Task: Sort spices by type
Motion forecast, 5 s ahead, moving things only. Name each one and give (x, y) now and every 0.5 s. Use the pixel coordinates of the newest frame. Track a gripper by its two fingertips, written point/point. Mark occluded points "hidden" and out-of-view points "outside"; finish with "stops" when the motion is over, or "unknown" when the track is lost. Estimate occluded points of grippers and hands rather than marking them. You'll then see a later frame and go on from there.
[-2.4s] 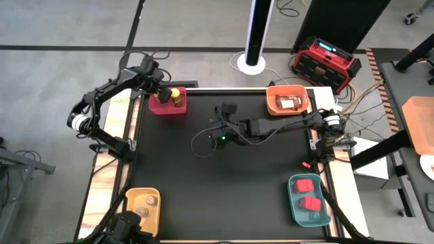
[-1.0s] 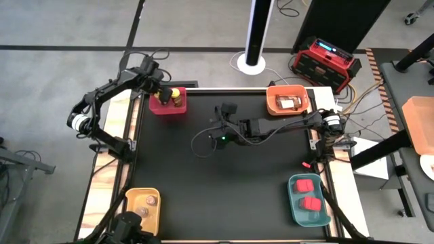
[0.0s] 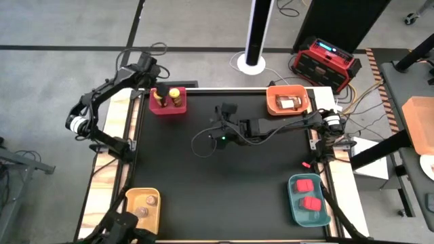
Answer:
left gripper: (167, 90)/(151, 96) (179, 101)/(172, 115) (176, 146)/(178, 164) (181, 147)/(182, 163) (186, 147)/(186, 162) (181, 143)/(181, 157) (175, 138)/(174, 151) (173, 138)/(171, 150) (174, 139)/(173, 151) (175, 140)/(175, 152) (176, 141)/(176, 153)
right gripper: (210, 120)/(207, 136) (201, 125)/(200, 140) (199, 145)/(200, 160) (211, 145)/(212, 157) (222, 144)/(224, 154) (237, 141)/(239, 148) (252, 138)/(255, 143) (267, 137)/(269, 140) stops

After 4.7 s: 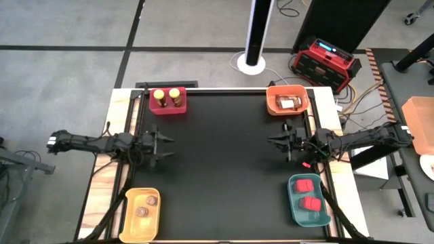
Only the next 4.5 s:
right gripper: (267, 138)/(267, 141) (267, 138)/(267, 141) (267, 138)/(267, 141) (269, 137)/(269, 140) (280, 132)/(280, 135) (290, 133)/(290, 135) (278, 139)/(279, 142) (275, 140)/(276, 143) stops

